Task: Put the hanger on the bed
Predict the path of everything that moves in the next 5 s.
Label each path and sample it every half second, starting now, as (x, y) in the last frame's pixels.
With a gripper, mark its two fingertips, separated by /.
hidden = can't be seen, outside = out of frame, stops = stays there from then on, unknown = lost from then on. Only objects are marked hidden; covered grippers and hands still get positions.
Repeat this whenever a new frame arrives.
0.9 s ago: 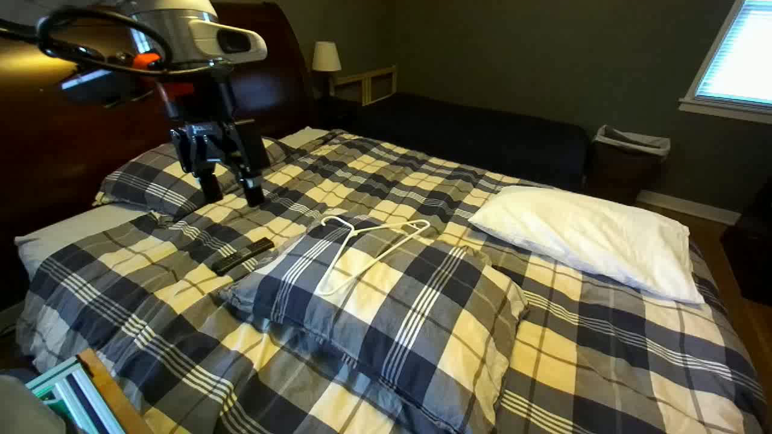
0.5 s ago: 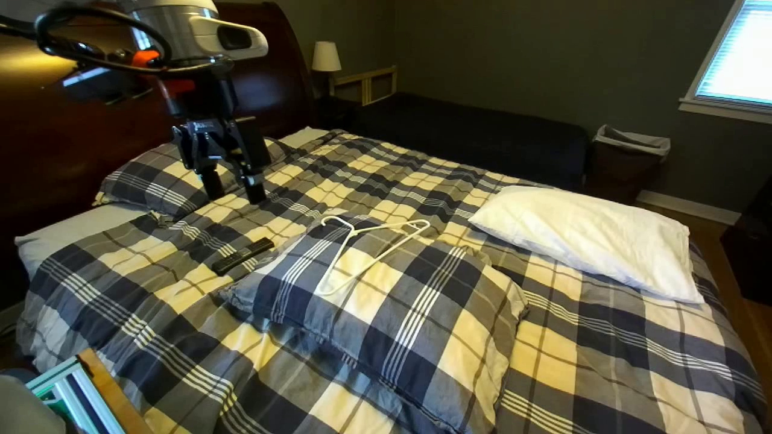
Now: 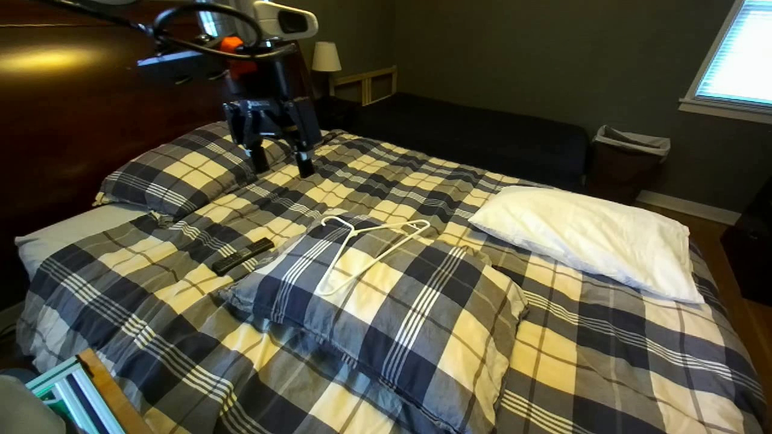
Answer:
gripper: (307, 177)/(265, 174) (343, 196)/(303, 190) (346, 199)/(306, 192) (369, 223)/(332, 211) (380, 235)/(346, 223) (395, 231)/(364, 220) (401, 242)/(371, 231) (402, 241)/(372, 230) (398, 254)/(370, 243) (400, 263)/(380, 254) (396, 256)/(393, 255)

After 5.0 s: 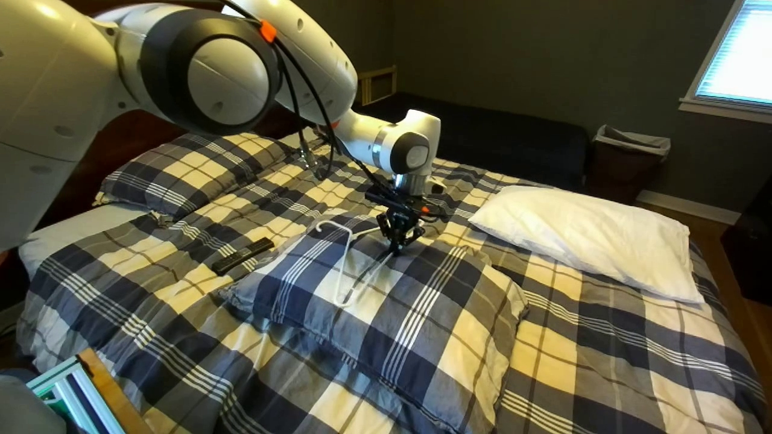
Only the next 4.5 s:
white plastic hanger: (365, 251) (358, 237) (300, 208) (257, 194) (241, 192) (238, 195) (239, 198) (249, 213) (253, 222) (265, 248)
gripper: (396, 256)/(393, 255) (390, 240)/(387, 239) (342, 205)/(339, 205) (276, 182)/(273, 182) (270, 185)/(267, 184) (267, 197)/(265, 196) (267, 201)/(265, 200) (277, 210)/(275, 210) (279, 217)/(278, 217) (288, 213)/(276, 214)

